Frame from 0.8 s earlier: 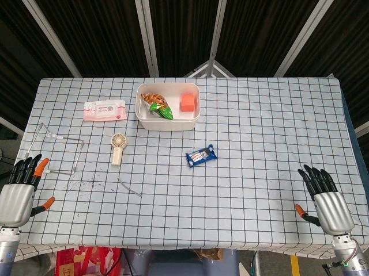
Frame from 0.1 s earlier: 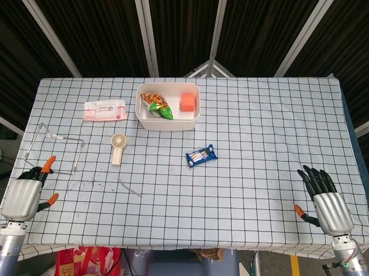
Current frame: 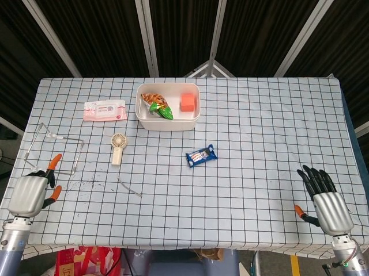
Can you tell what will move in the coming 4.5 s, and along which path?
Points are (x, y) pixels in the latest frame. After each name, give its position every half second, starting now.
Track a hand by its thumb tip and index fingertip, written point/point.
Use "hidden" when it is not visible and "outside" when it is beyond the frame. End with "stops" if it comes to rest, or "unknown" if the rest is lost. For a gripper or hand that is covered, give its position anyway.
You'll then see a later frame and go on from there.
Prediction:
left robot hand: (60, 186)/(61, 155) (87, 174)/(91, 149) (107, 168)/(113, 147) (112, 170)/(118, 149) (111, 170)/(117, 149) (111, 170)/(117, 148) (111, 170)/(117, 147) (113, 170)/(118, 147) (109, 167)/(113, 143) (103, 163)/(107, 136)

